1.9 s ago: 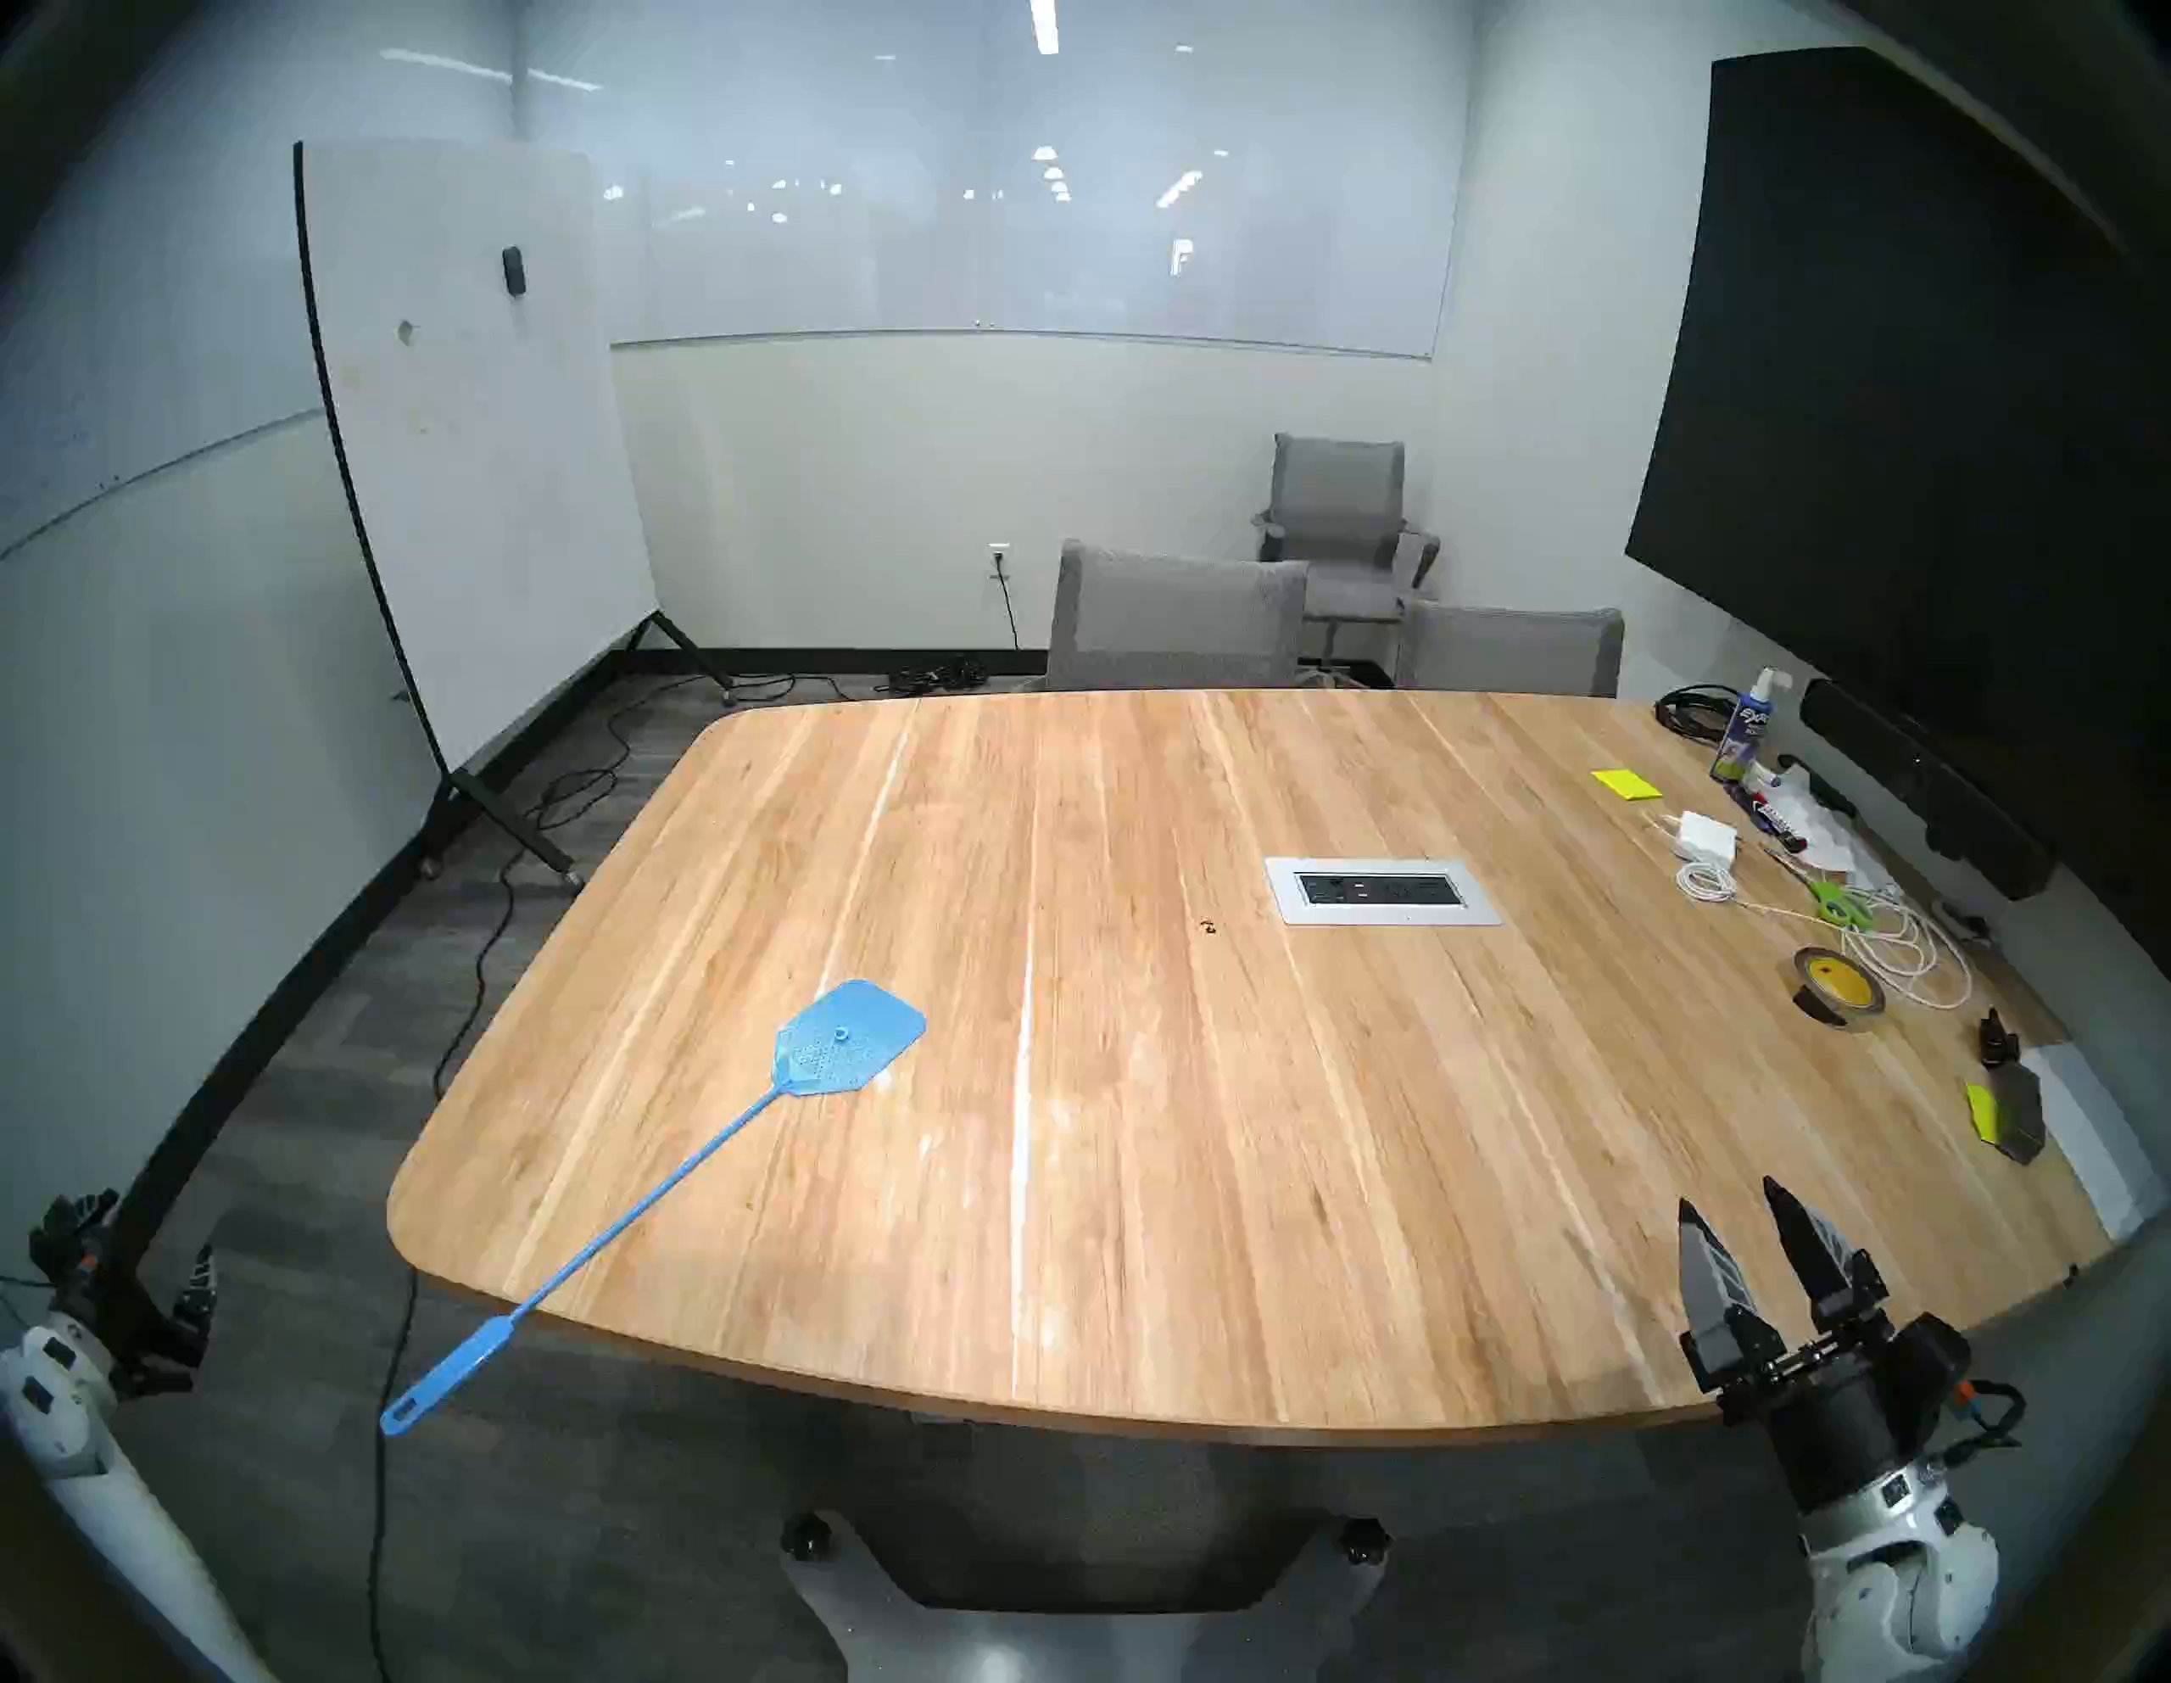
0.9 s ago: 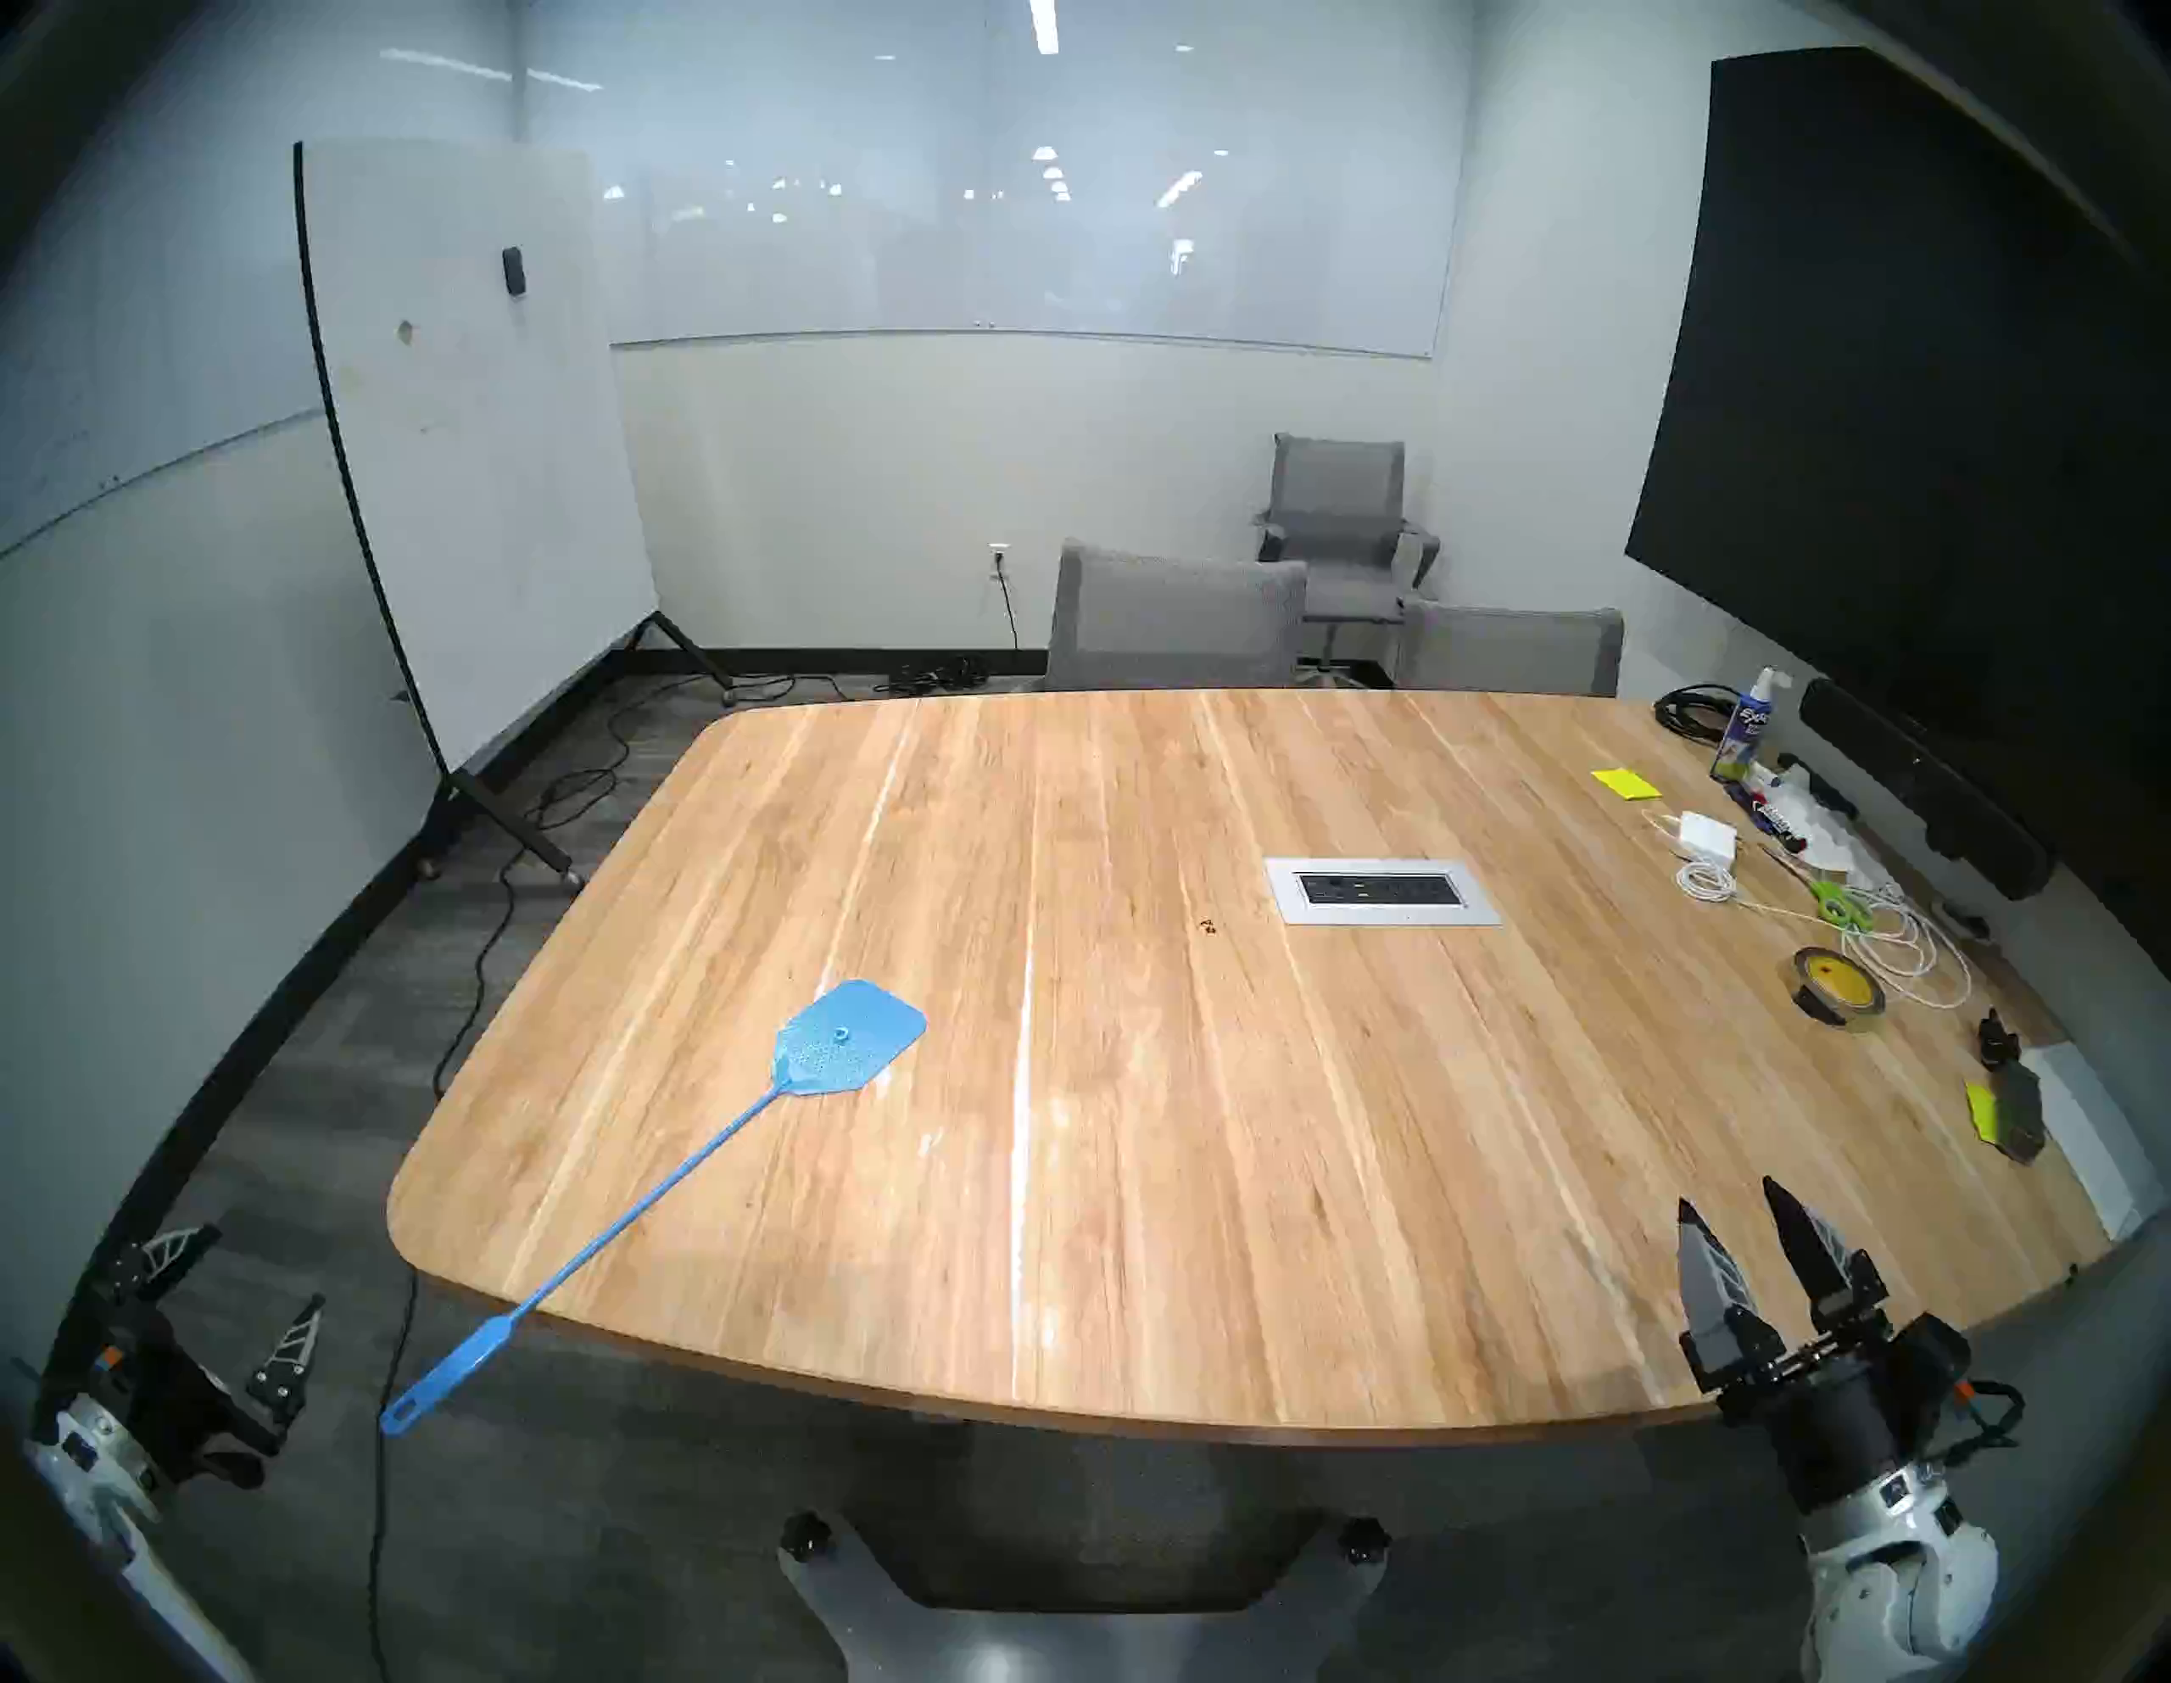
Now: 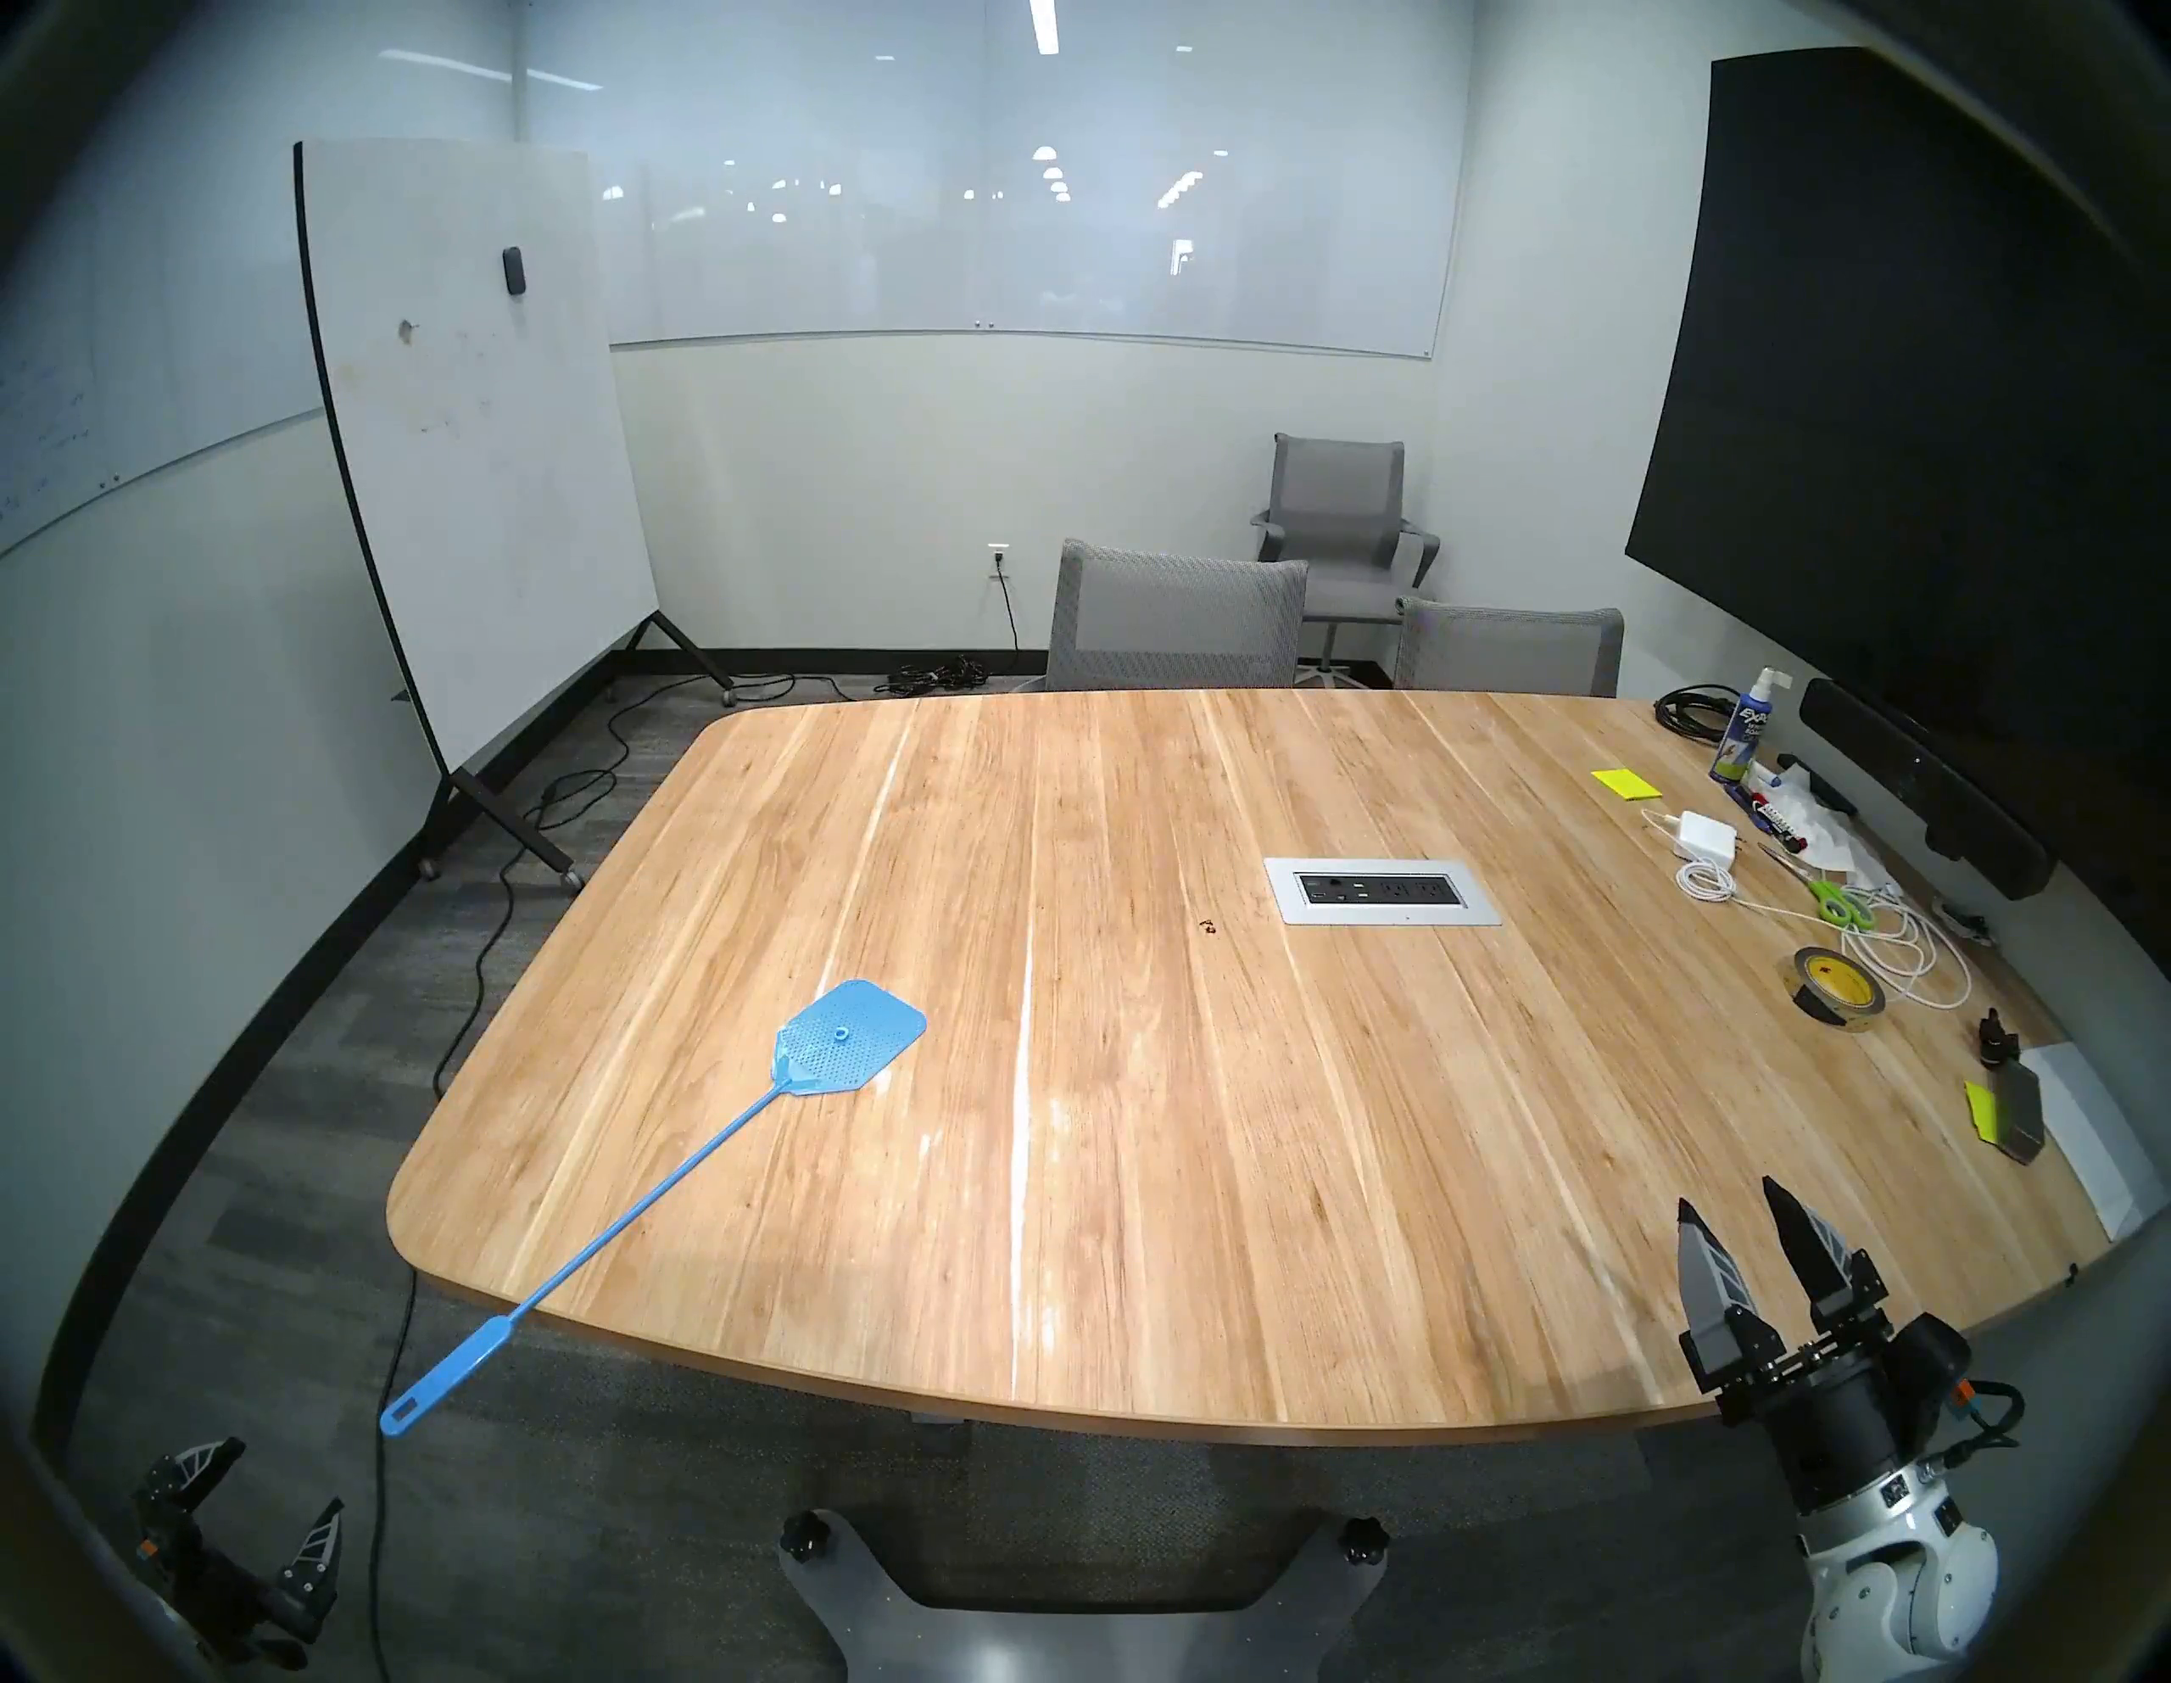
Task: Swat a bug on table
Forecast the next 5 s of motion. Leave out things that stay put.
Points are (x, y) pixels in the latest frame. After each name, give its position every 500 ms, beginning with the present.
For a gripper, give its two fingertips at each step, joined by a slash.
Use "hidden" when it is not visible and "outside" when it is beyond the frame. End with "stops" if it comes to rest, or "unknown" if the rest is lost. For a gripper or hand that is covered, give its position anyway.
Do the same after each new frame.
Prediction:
robot's left gripper: outside/(365, 1473) outside stops

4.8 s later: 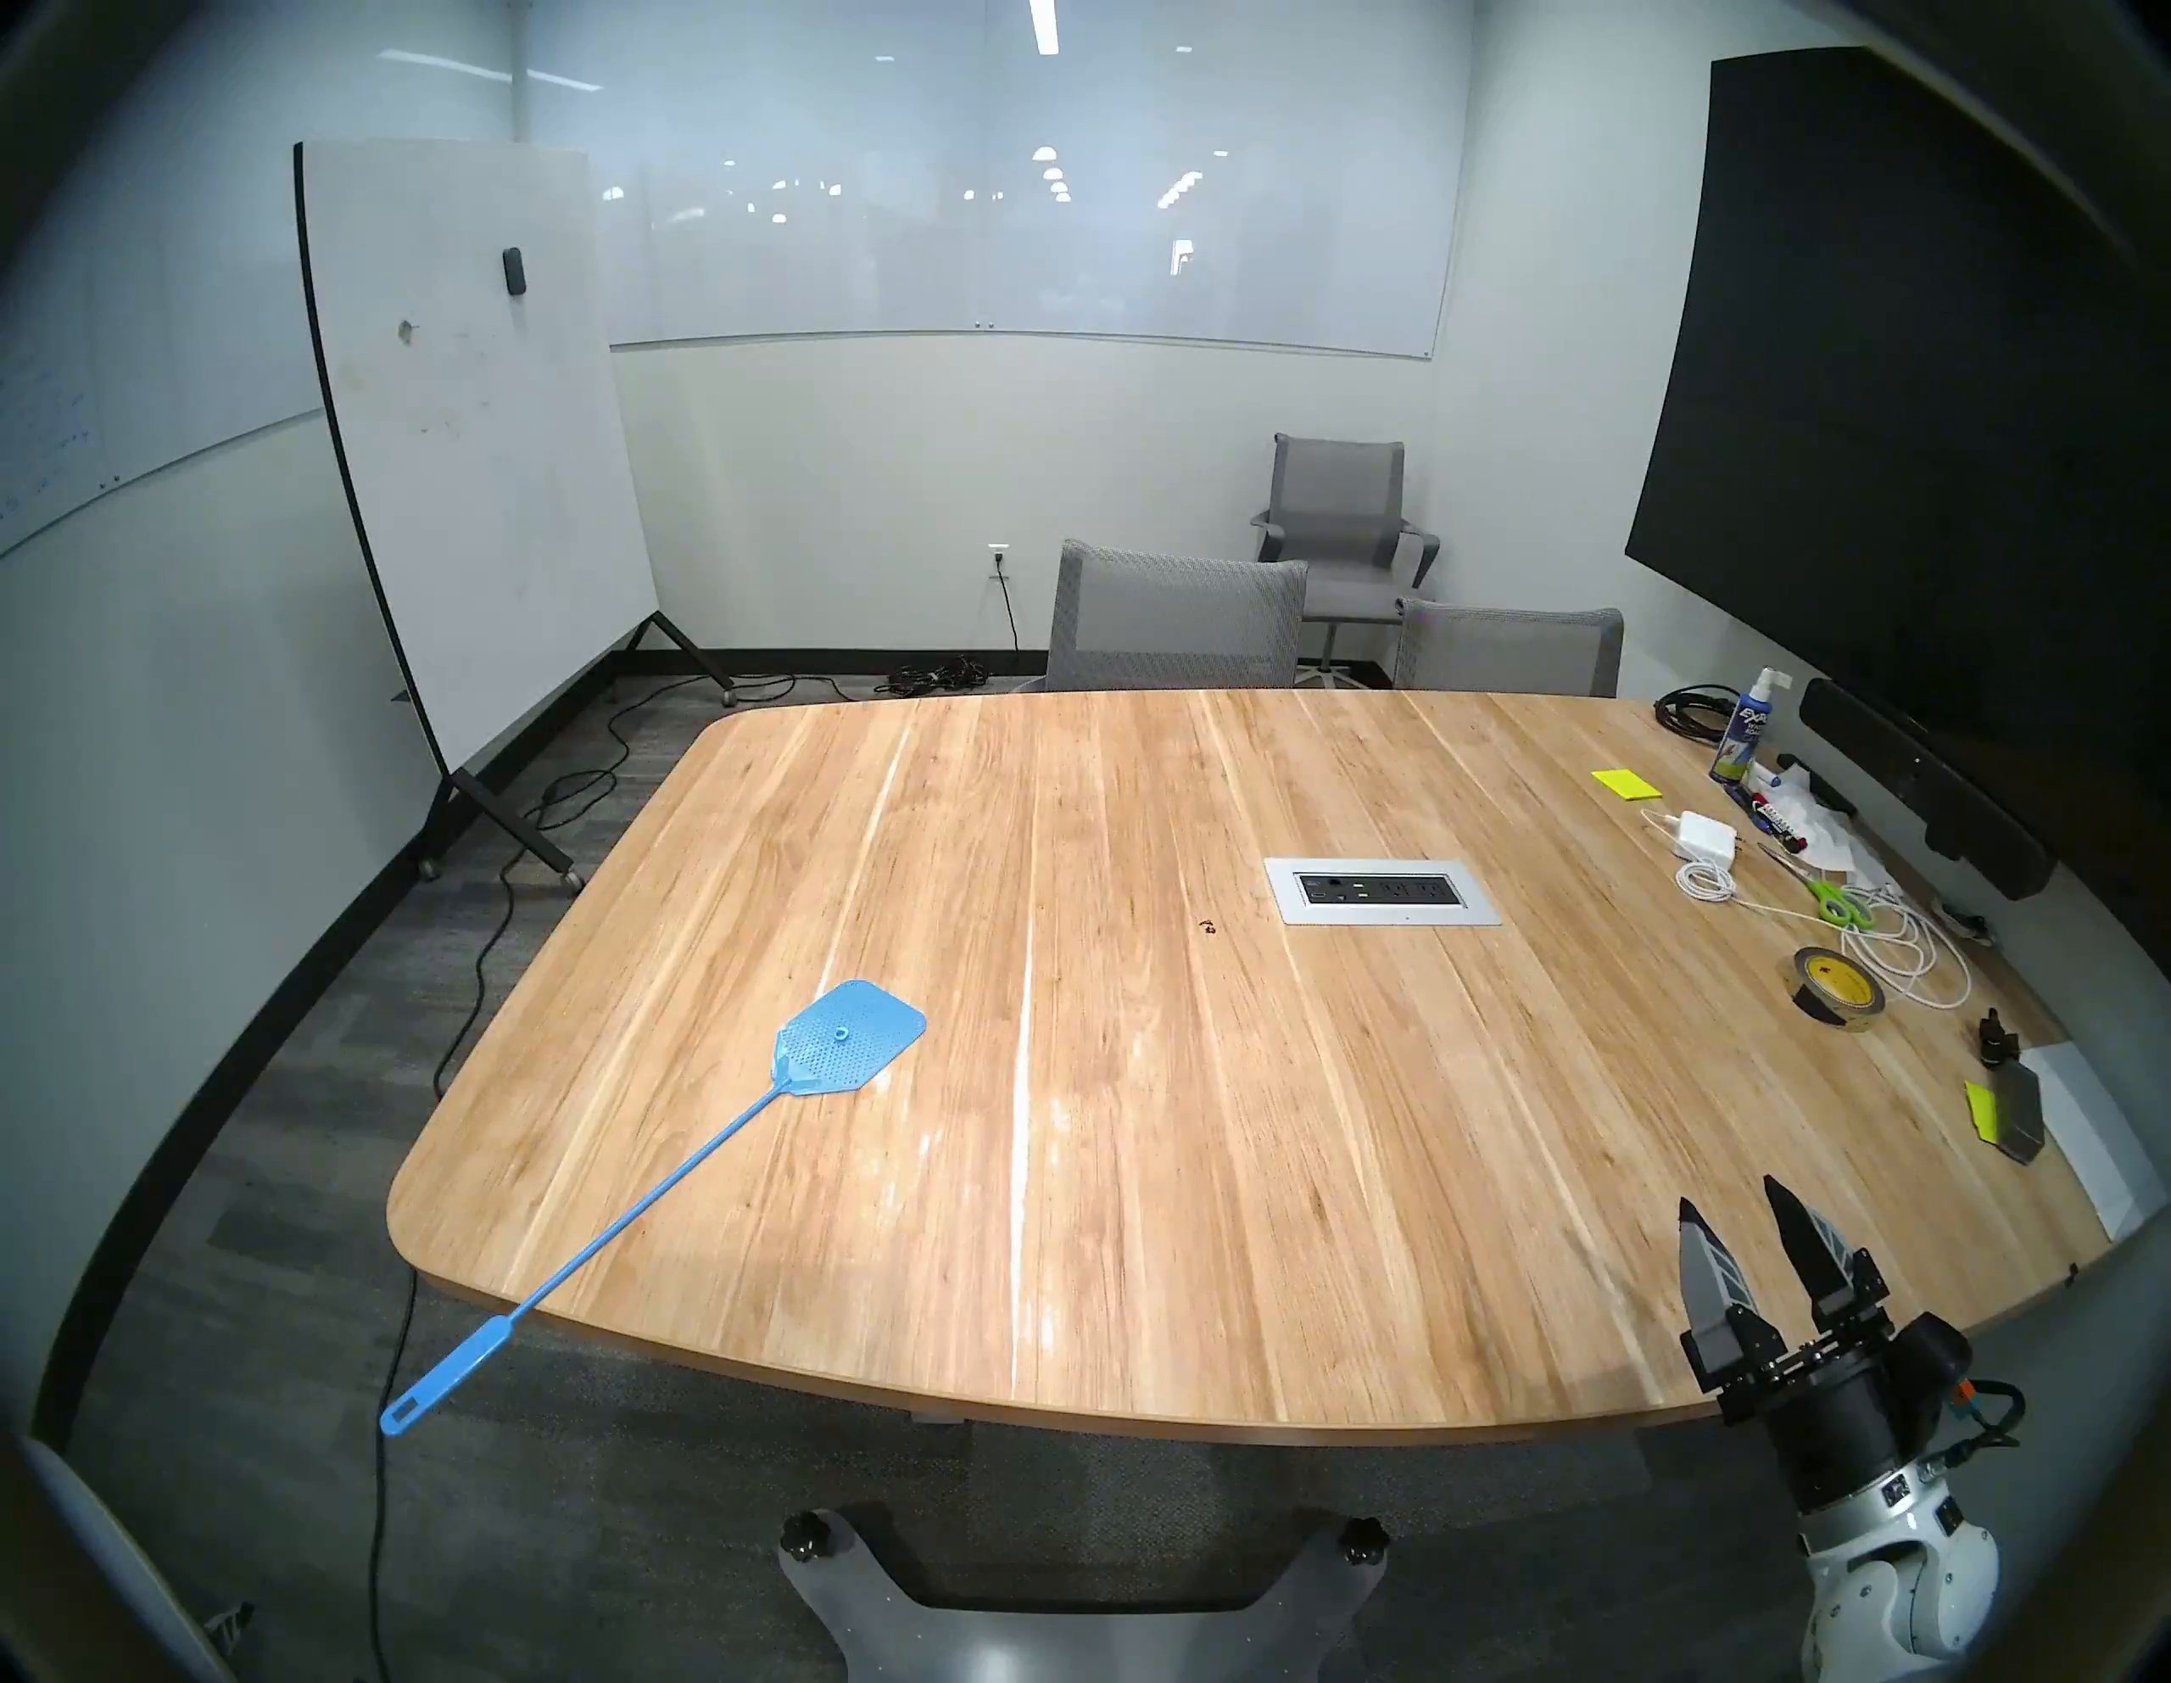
robot's left gripper: outside outside outside outside outside outside outside outside outside (414, 1501)/(420, 1515) (417, 1494)/(411, 1496)

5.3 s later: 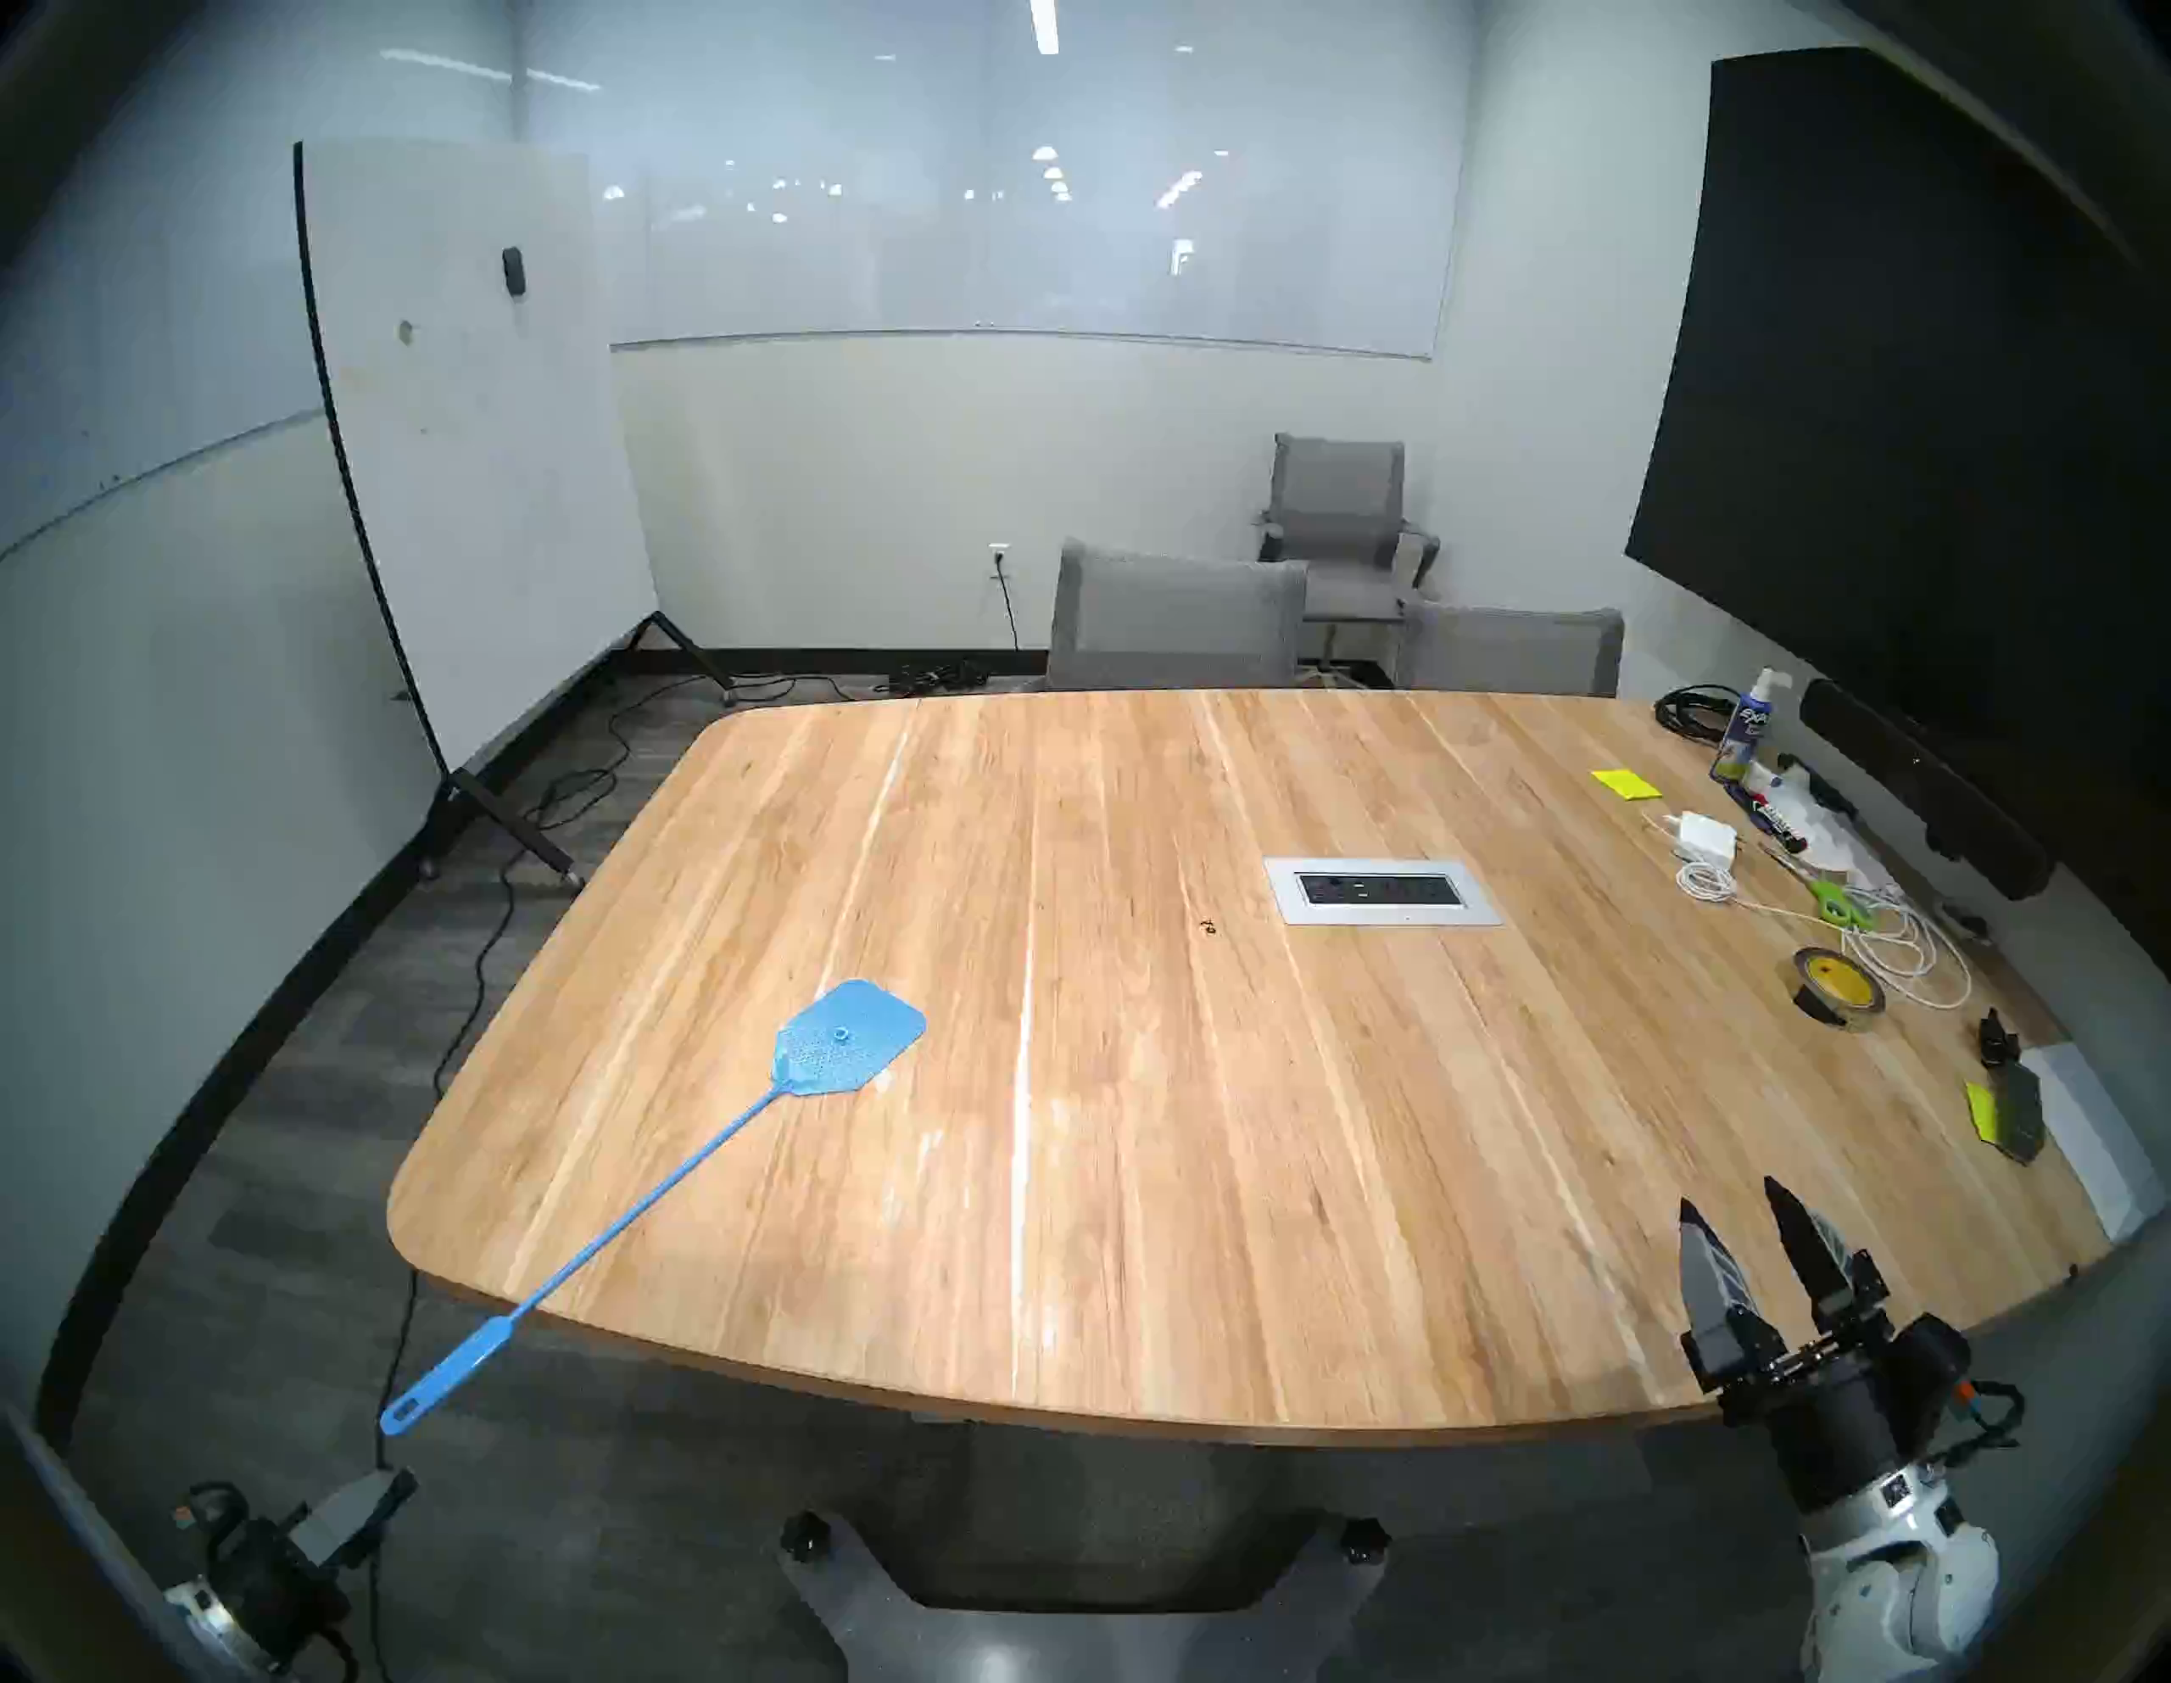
robot's left gripper: (418, 1466)/(404, 1463) (413, 1451)/(393, 1440) (416, 1436)/(392, 1419) (434, 1417)/(408, 1399) (422, 1389)/(396, 1374) (436, 1388)/(410, 1376) (455, 1392)/(430, 1381) (460, 1395)/(438, 1382) (459, 1388)/(439, 1375) (453, 1384)/(434, 1370) (445, 1371)/(444, 1370)

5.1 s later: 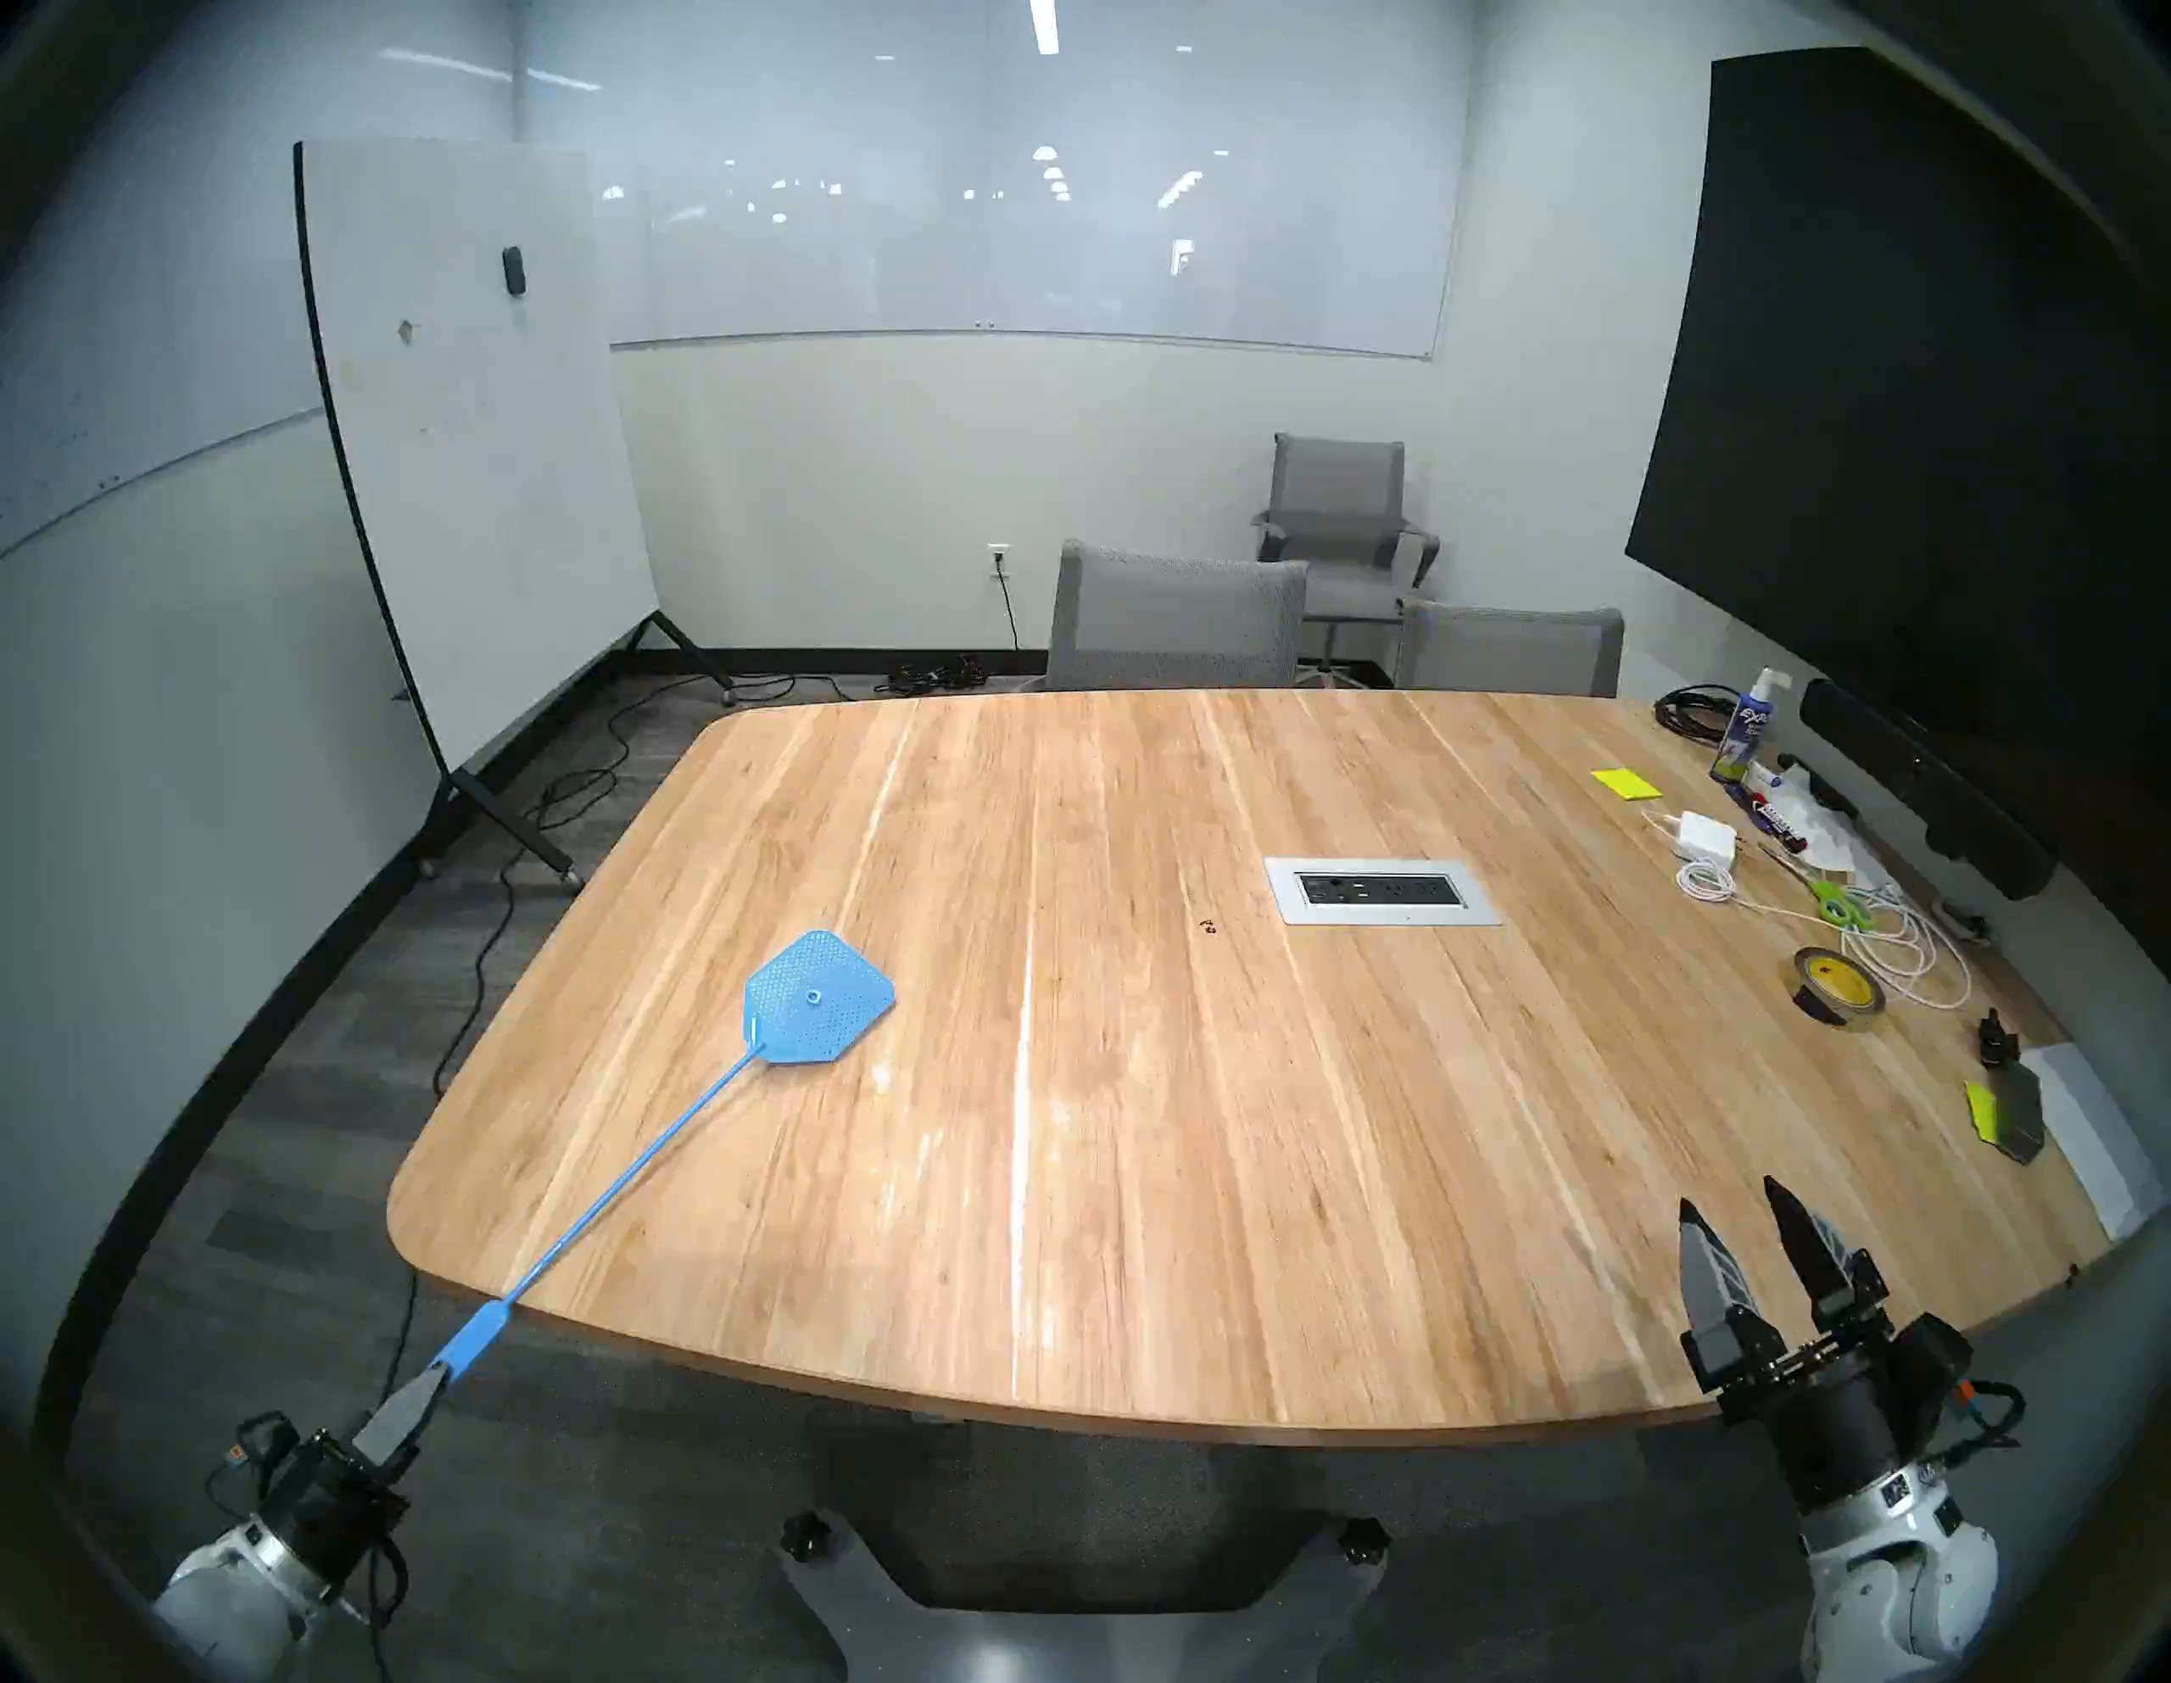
blue fly swatter: (655, 1150) (635, 1136) (598, 1100) (528, 1044) (492, 1029) (475, 1049) (447, 1057) (470, 1081) (559, 1191) (632, 1311) (518, 1284)
robot's left gripper: (444, 1371)/(443, 1370) (416, 1360)/(414, 1360) (351, 1319)/(349, 1319) (274, 1272)/(273, 1274) (235, 1259)/(236, 1264) outside outside (244, 1295)/(250, 1307) (360, 1455)/(372, 1465) (454, 1556)/(465, 1566) outside

